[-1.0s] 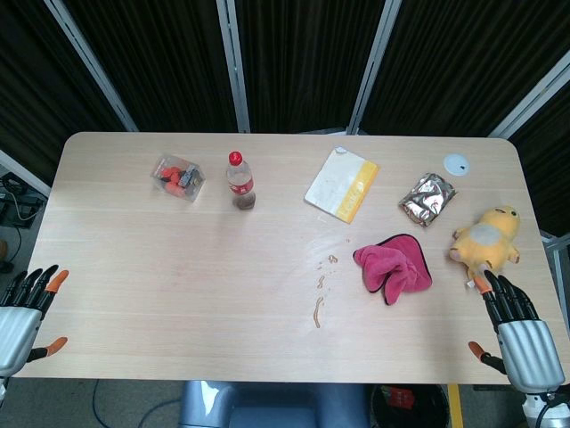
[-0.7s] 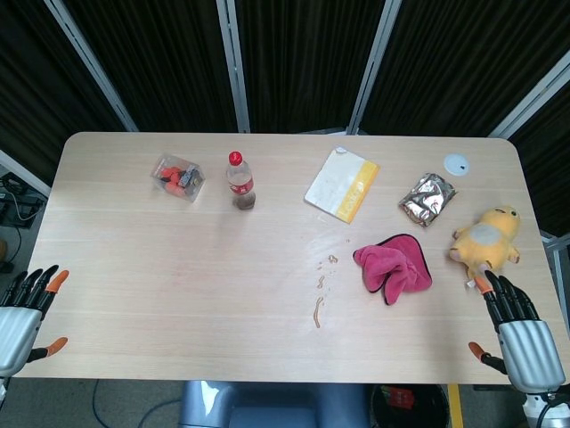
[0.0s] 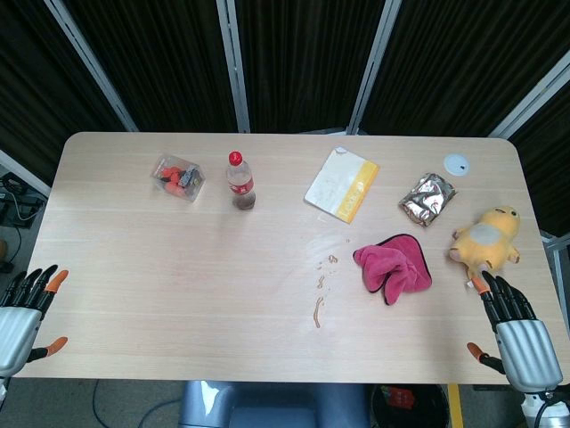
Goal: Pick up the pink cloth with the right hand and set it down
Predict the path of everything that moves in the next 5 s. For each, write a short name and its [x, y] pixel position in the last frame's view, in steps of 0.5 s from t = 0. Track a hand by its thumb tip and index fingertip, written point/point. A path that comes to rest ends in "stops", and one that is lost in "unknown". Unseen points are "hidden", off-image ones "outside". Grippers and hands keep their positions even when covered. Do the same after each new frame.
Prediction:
pink cloth: [395, 267] [395, 267] [395, 267] [395, 267] [394, 267] [393, 267] [391, 267] [379, 266] [338, 286] [326, 308] [329, 295]
right robot hand: [468, 344]/[473, 278] [463, 342]/[467, 275] [442, 317]/[443, 254] [421, 302]/[422, 246] [413, 293]/[414, 248] [403, 290]/[403, 249] [396, 285]/[395, 252] [384, 274]/[382, 265] [344, 293]/[342, 286] [325, 317]/[323, 310] [331, 299]/[329, 292]

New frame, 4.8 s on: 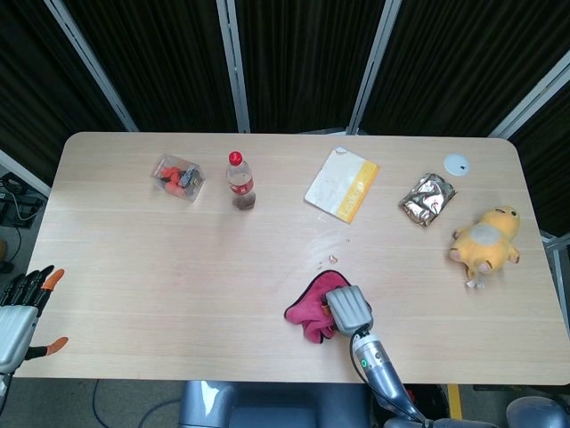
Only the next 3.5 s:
pink cloth: [325, 305] [335, 280] [352, 258] [373, 246] [393, 245] [395, 258] [382, 275] [382, 275]
right robot hand: [327, 310]/[324, 304] [337, 281]/[337, 274] [358, 256]/[358, 248] [382, 242]/[382, 236] [406, 248]/[406, 237] [413, 261]/[416, 229] [410, 285]/[415, 223] [421, 302]/[419, 238]

